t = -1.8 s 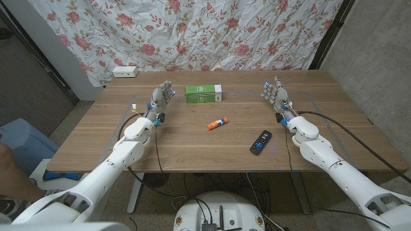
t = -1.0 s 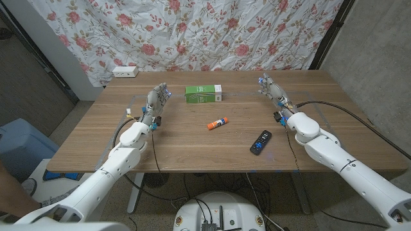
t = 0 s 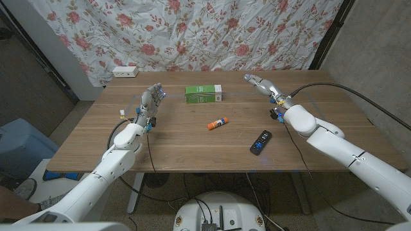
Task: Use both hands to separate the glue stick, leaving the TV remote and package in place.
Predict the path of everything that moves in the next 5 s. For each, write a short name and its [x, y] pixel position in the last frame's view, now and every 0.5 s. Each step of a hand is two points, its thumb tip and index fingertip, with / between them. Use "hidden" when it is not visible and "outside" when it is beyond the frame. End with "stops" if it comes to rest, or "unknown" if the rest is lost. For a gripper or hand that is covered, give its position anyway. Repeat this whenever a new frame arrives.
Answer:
right robot hand: [250, 88]/[245, 77] [242, 90]/[240, 79] [235, 92]/[236, 80] [232, 98]/[231, 84] [232, 104]/[229, 89] [231, 110]/[226, 94] [229, 114]/[224, 99] [228, 119]/[222, 104] [226, 122]/[219, 108] [226, 125]/[217, 112] [225, 127]/[217, 114]

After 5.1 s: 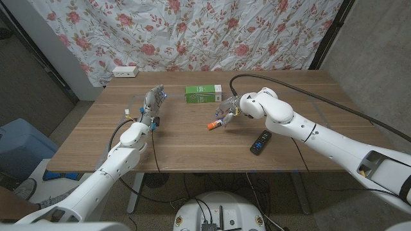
orange glue stick cap: [211, 126] [211, 126] [211, 126] [211, 126] [211, 126] [211, 126] [210, 126] [210, 126] [211, 125] [211, 122] [211, 117]
right robot hand: [225, 127]/[216, 115] [225, 128]/[215, 117] [224, 128]/[217, 118] [223, 128]/[218, 119] [224, 127]/[219, 119] [224, 126]/[221, 119] [224, 125]/[221, 119] [225, 125]/[221, 119] [226, 125]/[222, 119] [226, 122]/[223, 116] [226, 117]/[223, 112]

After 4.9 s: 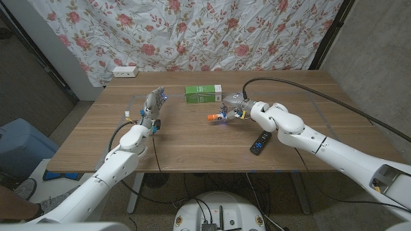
glue stick body: [220, 116] [221, 113] [222, 109] [222, 106] [222, 104] [223, 102] stops
orange glue stick cap: [211, 117] [211, 113] [212, 109] [212, 106] [212, 103] [213, 101] stops
left robot hand: [159, 91]/[163, 87] [161, 91]/[166, 87] [166, 89]/[170, 85] [175, 89]/[179, 83] [184, 90]/[187, 83] [191, 92]/[194, 84] [197, 94]/[200, 86] [202, 95]/[204, 88] [204, 97]/[206, 89] [207, 98]/[208, 91] [209, 100]/[210, 93]
right robot hand: [226, 118]/[223, 112] [227, 114]/[224, 109] [228, 111]/[225, 105] [228, 108]/[226, 103] [229, 106]/[227, 101] [229, 104]/[227, 99] stops

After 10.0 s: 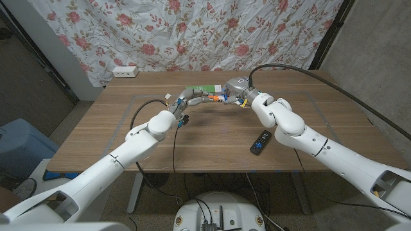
orange glue stick cap: [211, 98] [211, 98] [211, 98] [211, 98] [210, 98] [210, 98] [210, 98] [209, 98] [208, 98] [205, 98] [202, 98]
left robot hand: [213, 99]/[213, 95] [213, 99]/[213, 95] [213, 100]/[212, 95] [213, 100]/[212, 95] [212, 100]/[212, 95] [212, 100]/[211, 95] [212, 100]/[211, 95] [211, 100]/[210, 95] [209, 100]/[209, 95] [207, 100]/[206, 95] [203, 100]/[203, 95]

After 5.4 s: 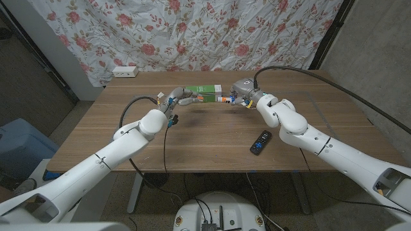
glue stick body: [227, 100] [230, 101] [231, 104] [232, 106] [234, 108] [235, 109] [235, 111] [235, 113] stops
orange glue stick cap: [200, 98] [196, 99] [195, 101] [193, 103] [191, 105] [187, 107] [182, 108] [178, 110] [175, 113] stops
left robot hand: [200, 101]/[201, 96] [197, 101]/[198, 96] [196, 103]/[195, 98] [194, 104]/[192, 101] [192, 107]/[189, 103] [189, 108]/[185, 105] [186, 109]/[180, 107] [181, 111]/[175, 109] [179, 113]/[172, 112] stops
right robot hand: [233, 103]/[232, 98] [236, 104]/[235, 99] [237, 106]/[236, 101] [238, 108]/[237, 104] [239, 110]/[238, 105] [240, 112]/[239, 107] [240, 114]/[240, 109] [240, 116]/[240, 110] stops

